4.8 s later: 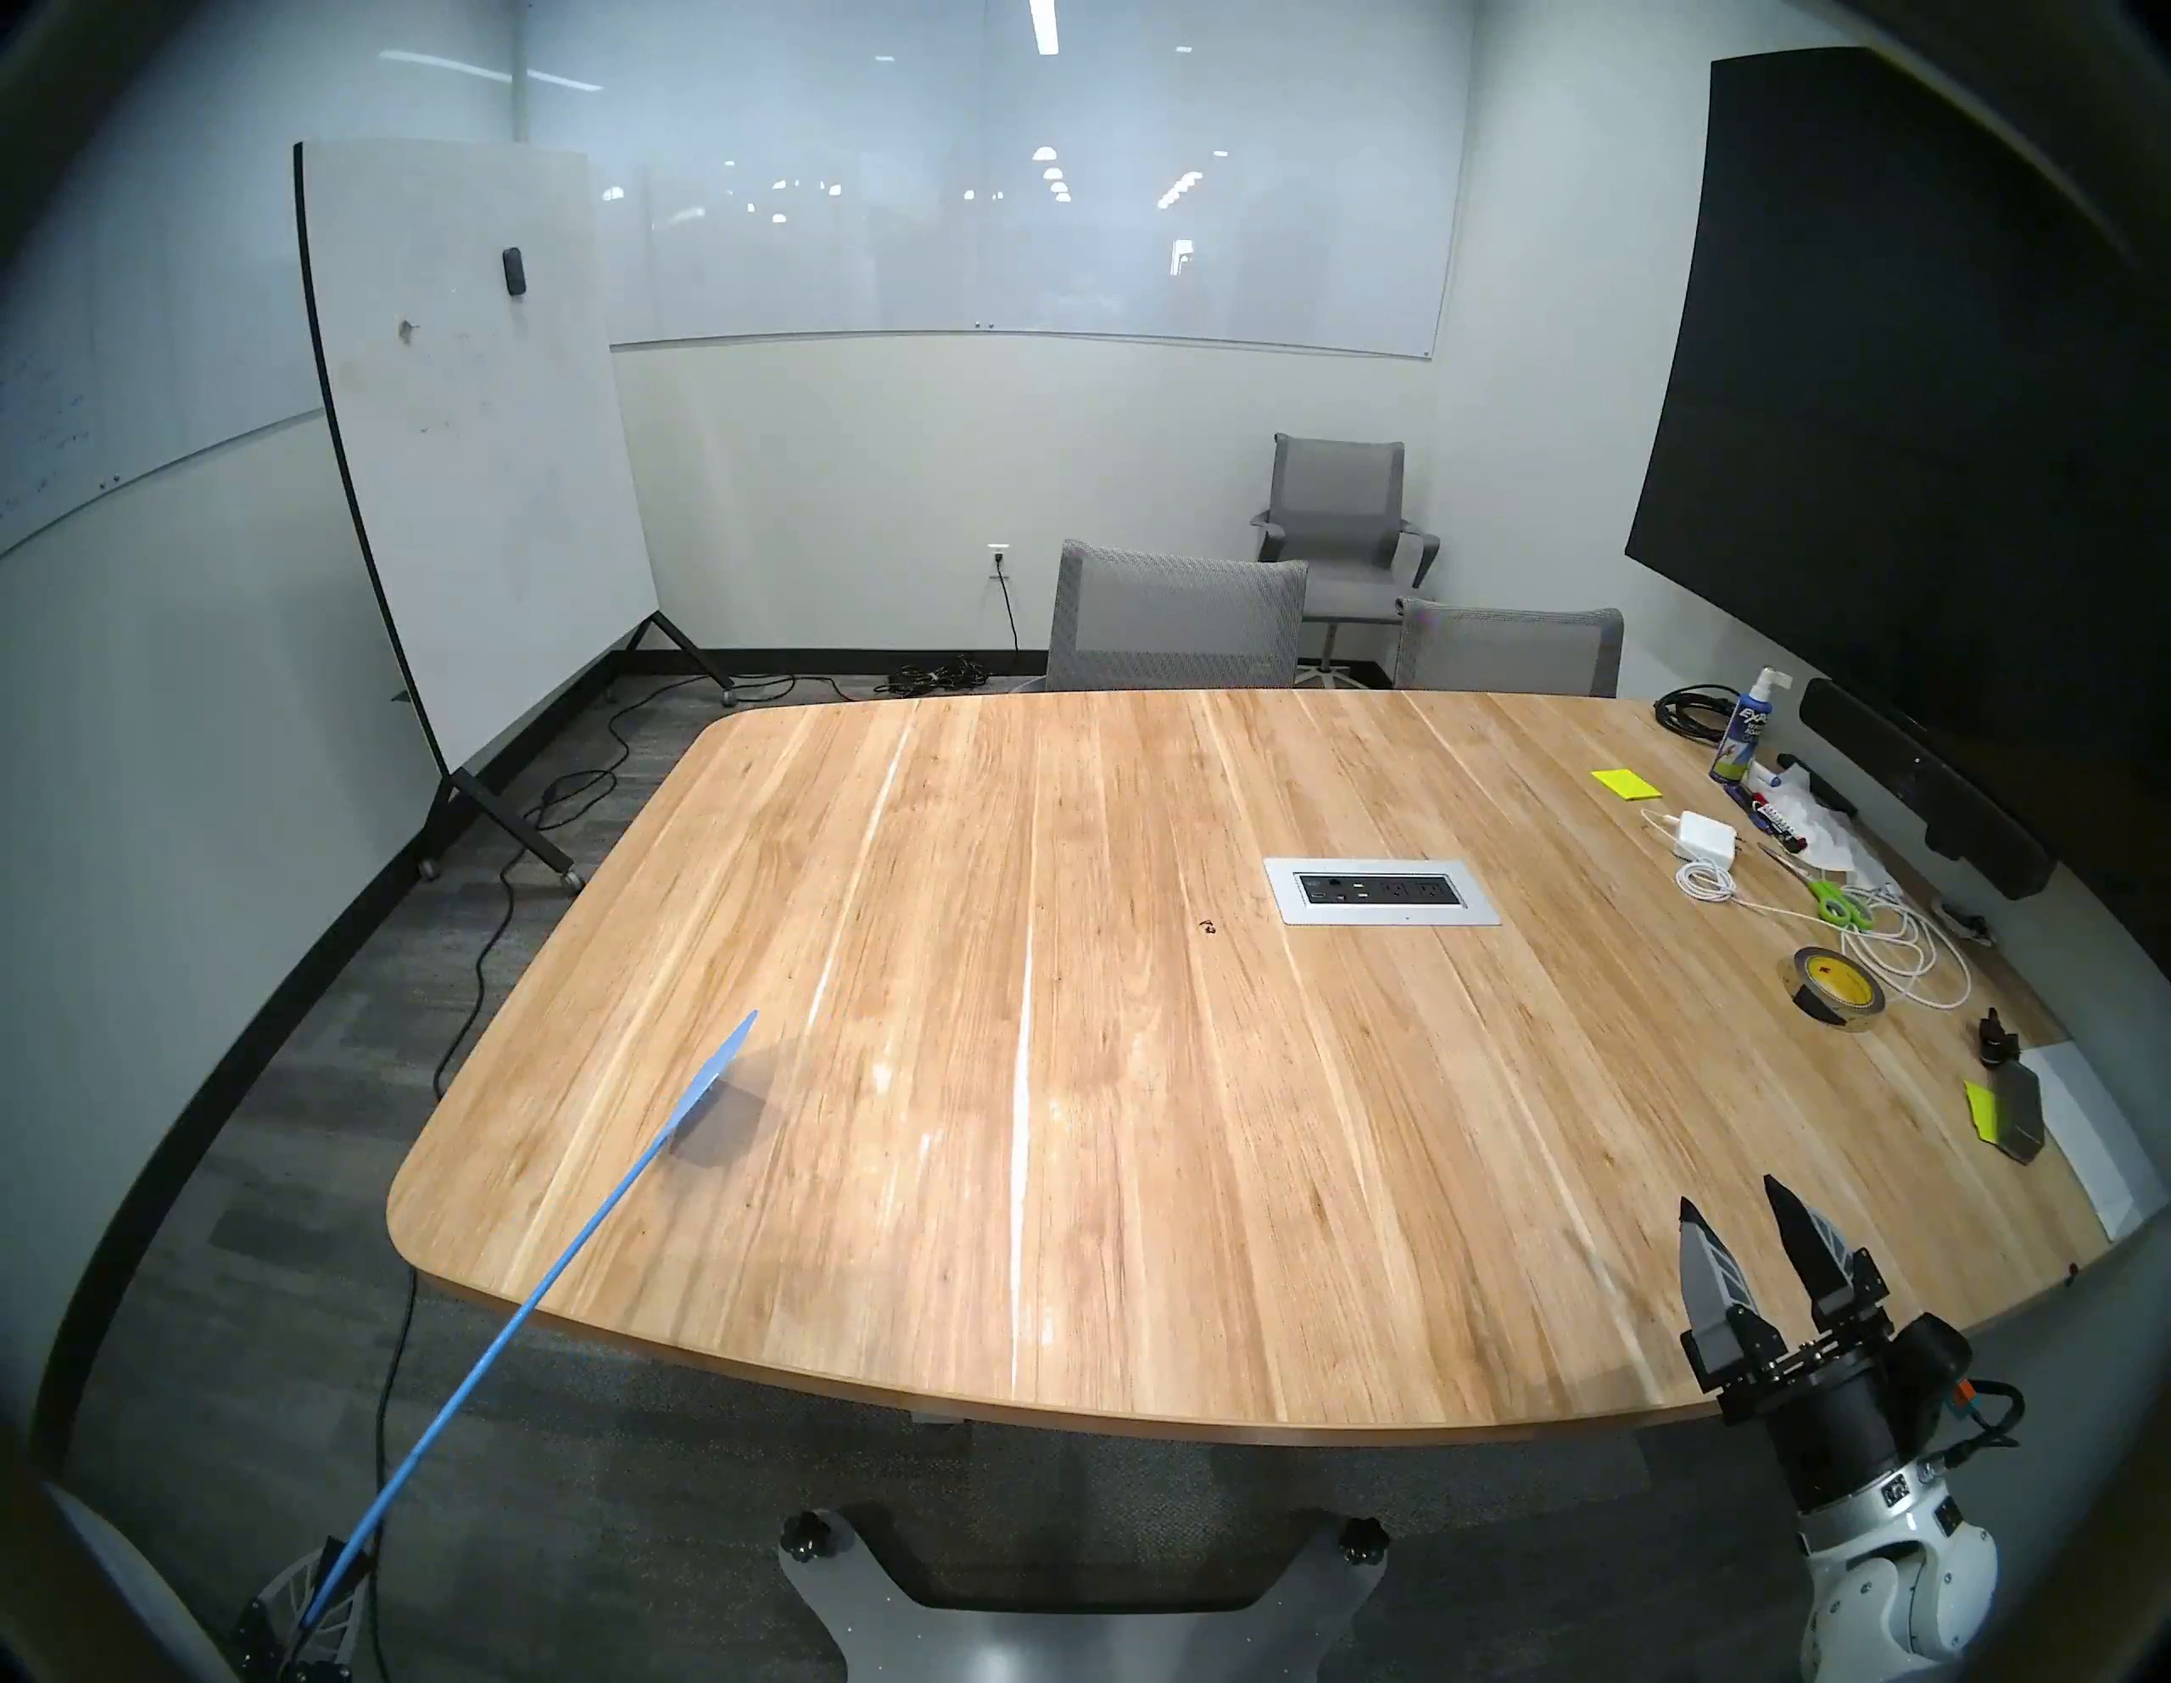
blue fly swatter: (553, 1276) (465, 1296) (407, 1286) (321, 1264) (281, 1207) (286, 1186) (341, 1161) (397, 1137) (424, 1079) (413, 1048) (427, 1025)
robot's left gripper: (394, 1511)/(404, 1521) outside outside outside outside outside outside (257, 1289)/(264, 1297) (276, 1237)/(283, 1244) (271, 1187)/(278, 1193) (277, 1173)/(285, 1179)

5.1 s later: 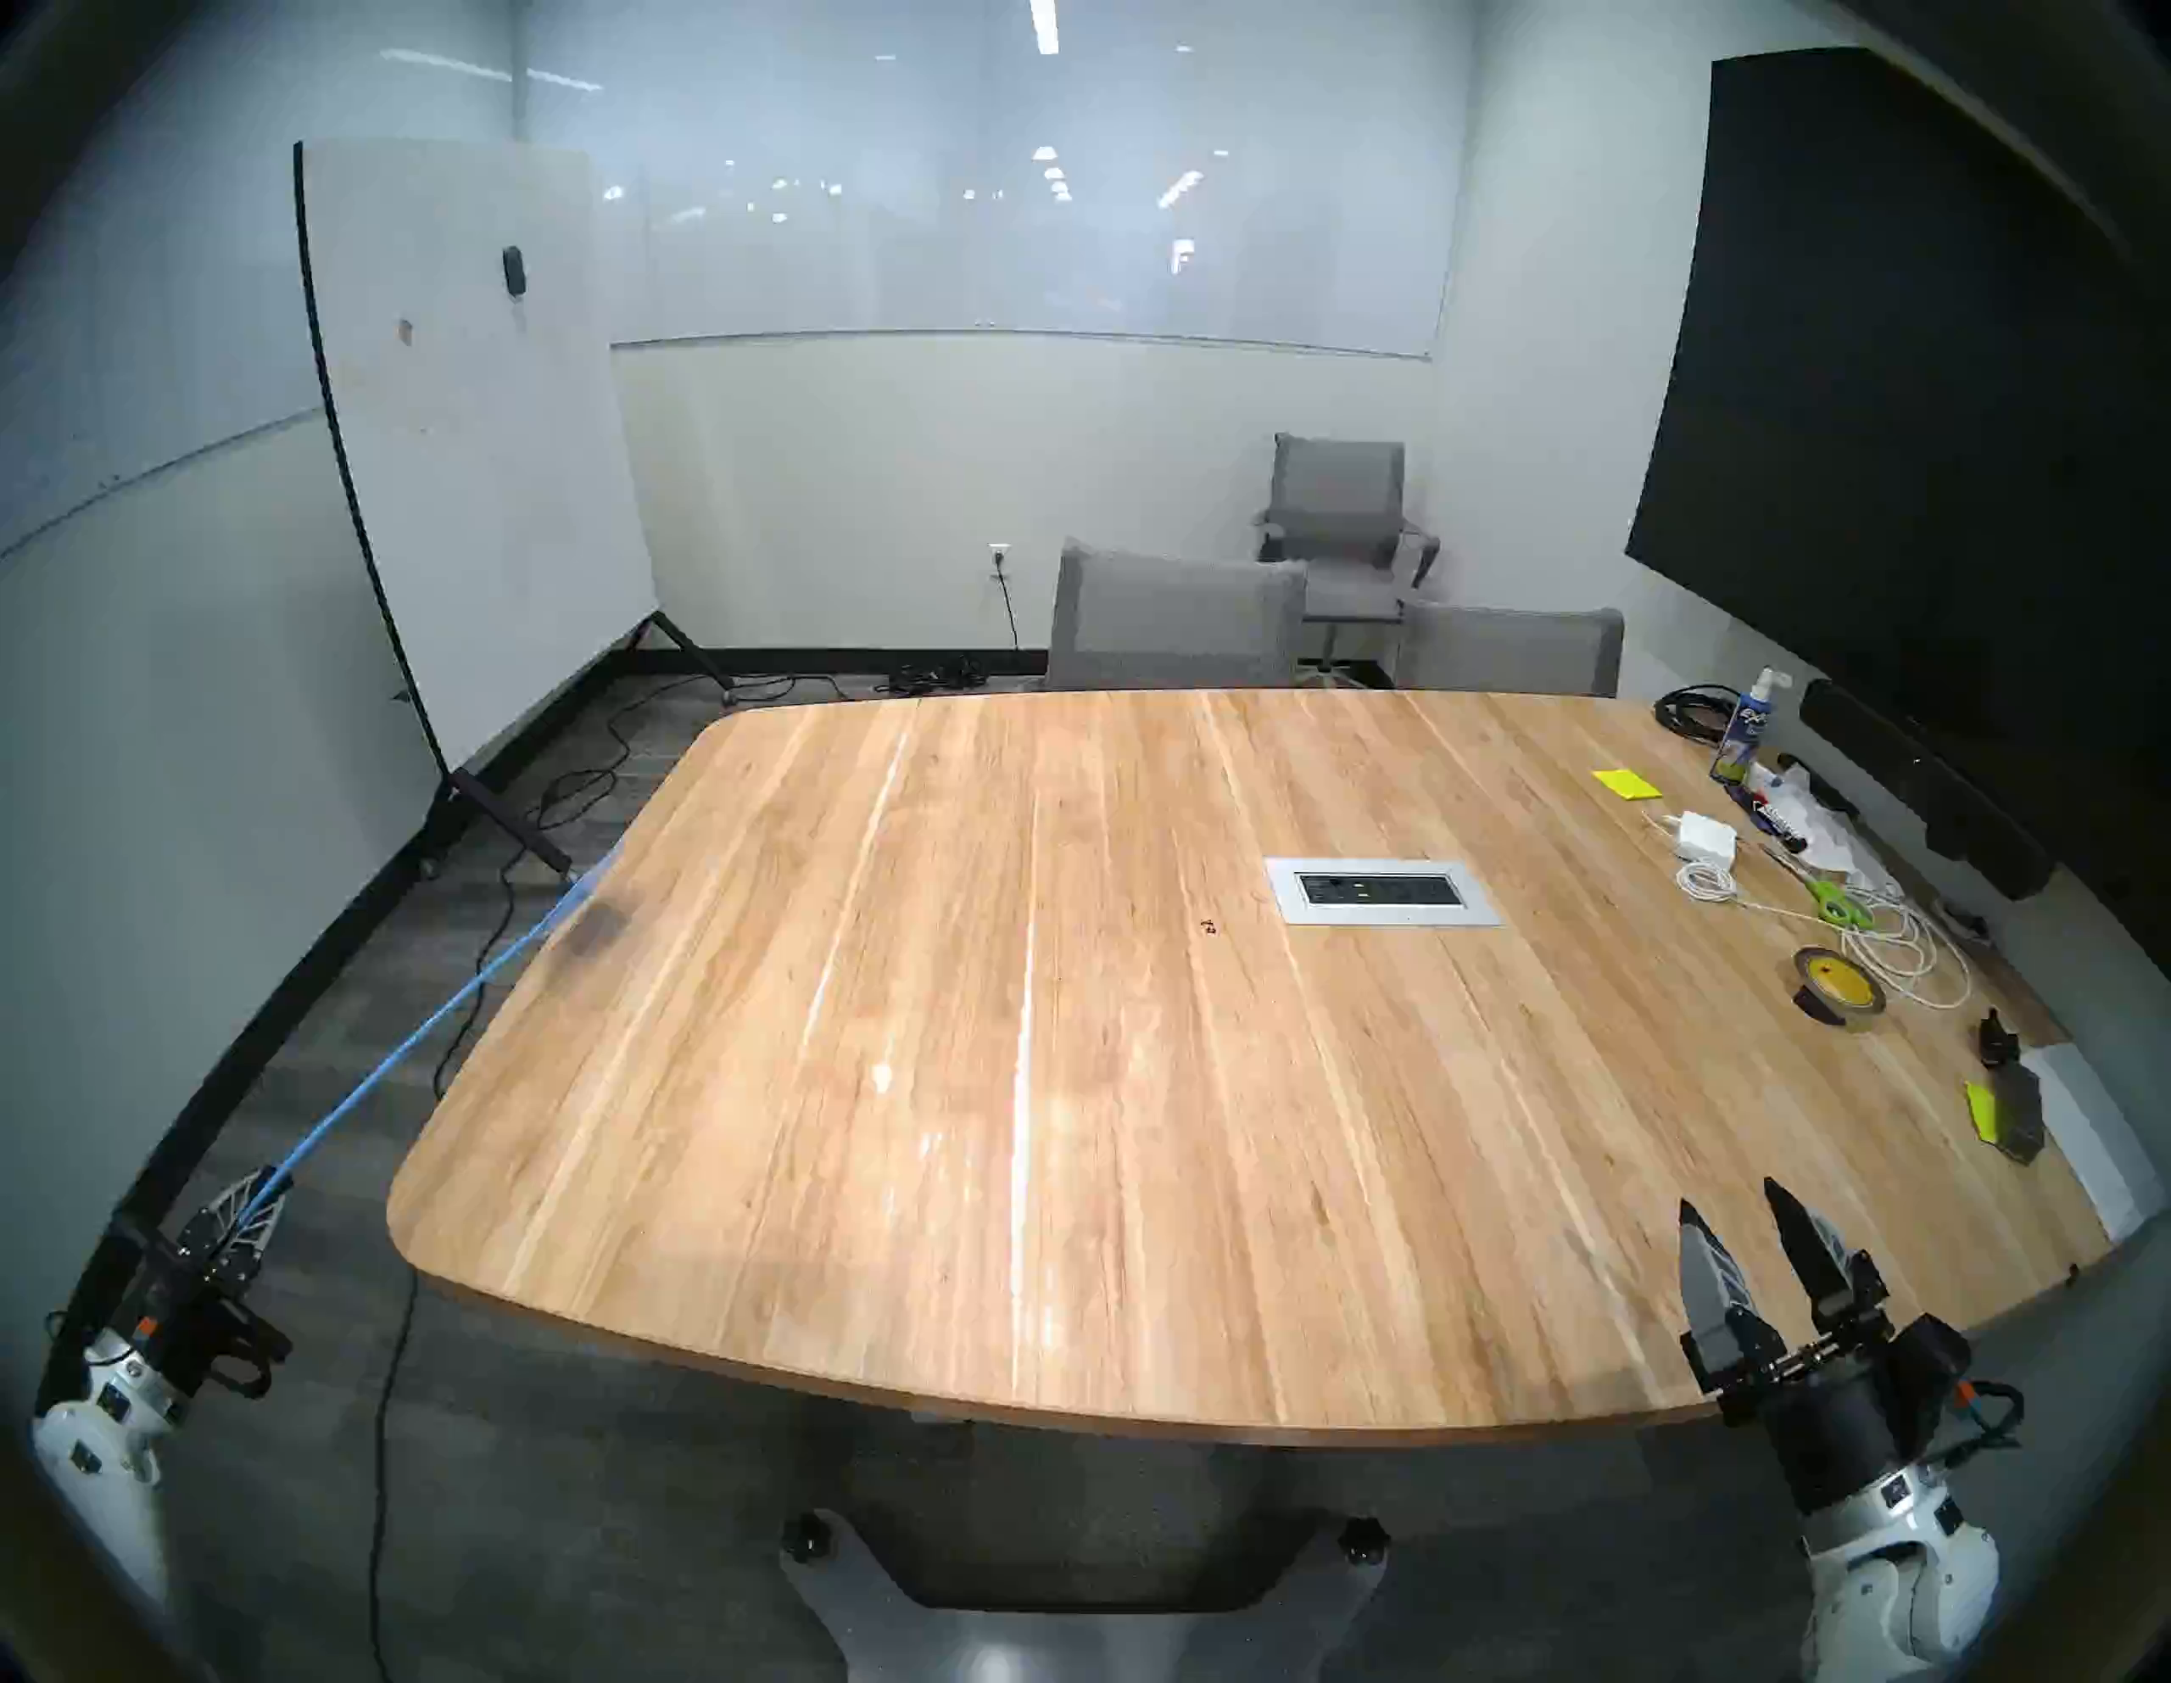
blue fly swatter: (431, 1021) (438, 1011) (478, 903) (518, 795) (572, 725) (624, 713) (664, 738) (729, 760) (800, 782) (872, 804) (902, 814)
robot's left gripper: (277, 1171)/(284, 1177) (287, 1151)/(294, 1157) (366, 1034)/(373, 1040) (387, 903)/(395, 910) (404, 831)/(413, 838) (461, 822)/(469, 830) (501, 850)/(508, 858) (514, 812)/(522, 820) (585, 859)/(592, 868) (672, 924)/(677, 933) (692, 947)/(697, 957)

